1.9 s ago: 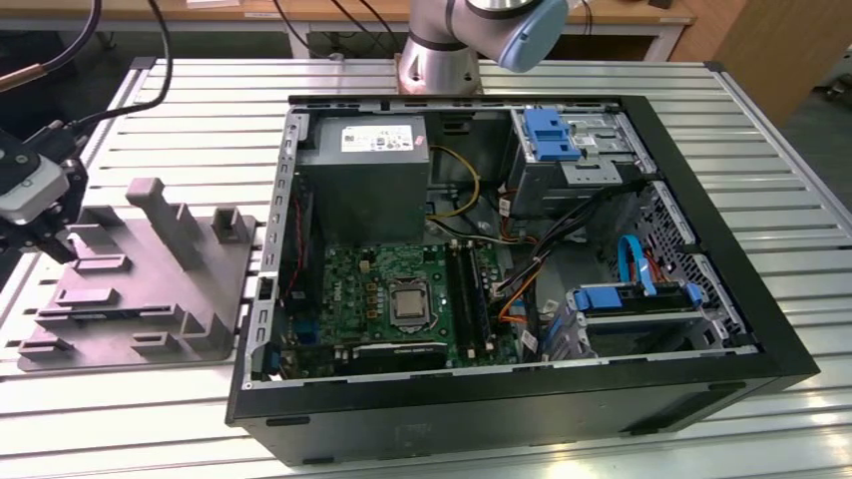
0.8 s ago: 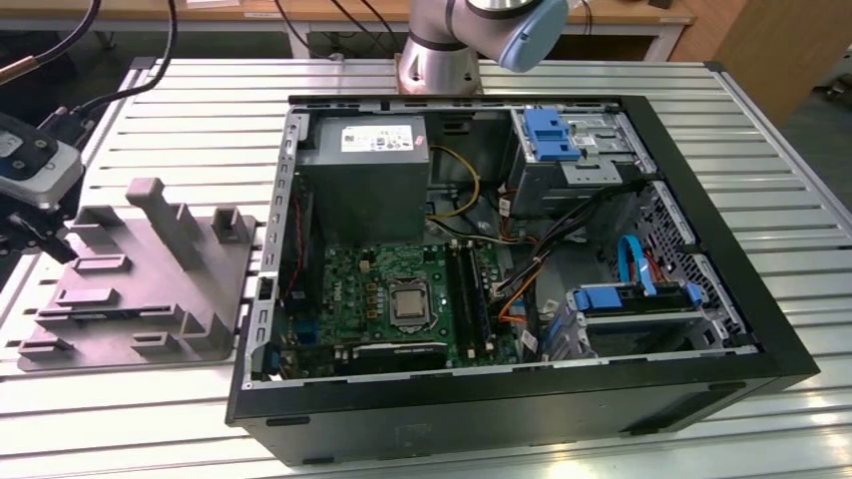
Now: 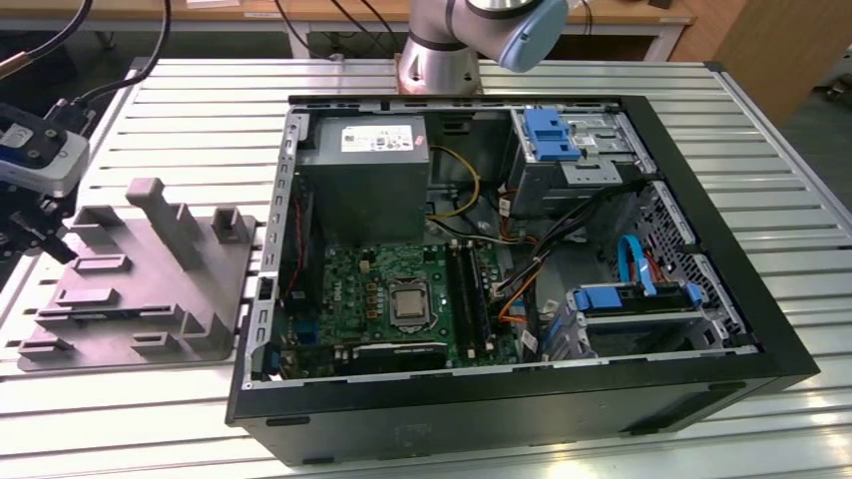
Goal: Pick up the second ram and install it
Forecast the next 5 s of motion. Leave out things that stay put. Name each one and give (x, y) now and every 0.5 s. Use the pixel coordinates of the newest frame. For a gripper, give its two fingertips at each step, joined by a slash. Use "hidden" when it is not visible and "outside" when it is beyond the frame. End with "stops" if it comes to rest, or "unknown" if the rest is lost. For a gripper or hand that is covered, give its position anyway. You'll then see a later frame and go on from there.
gripper: (71, 263)/(71, 263) (71, 264)/(71, 264) (70, 265)/(70, 265) (70, 266)/(70, 266) (70, 267)/(70, 268) (70, 269)/(70, 269) (70, 272)/(70, 272) (70, 276)/(70, 276) (74, 279)/(74, 279) (76, 279)/(75, 279) (84, 280)/(84, 280)

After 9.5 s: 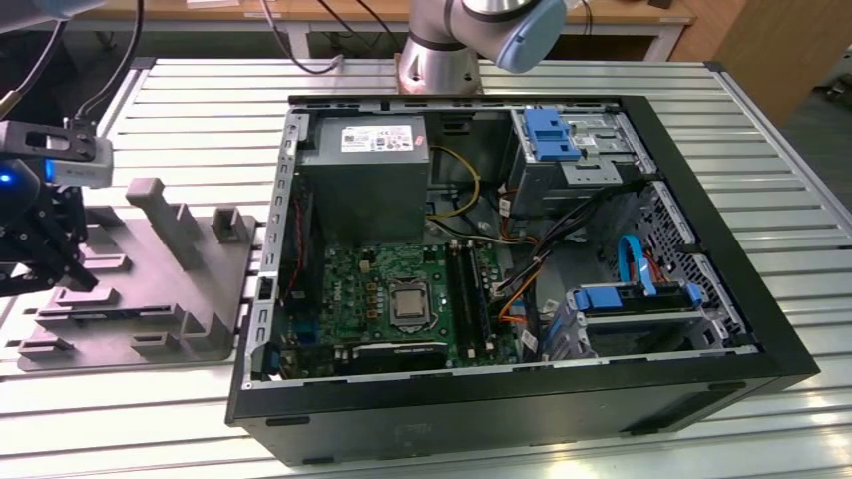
gripper: (92, 293)/(92, 294) (90, 295)/(90, 295) (89, 297)/(89, 297) (90, 299)/(90, 299) (90, 301)/(89, 301) (89, 302)/(88, 303) (88, 304)/(88, 305) (89, 308)/(89, 308) stops

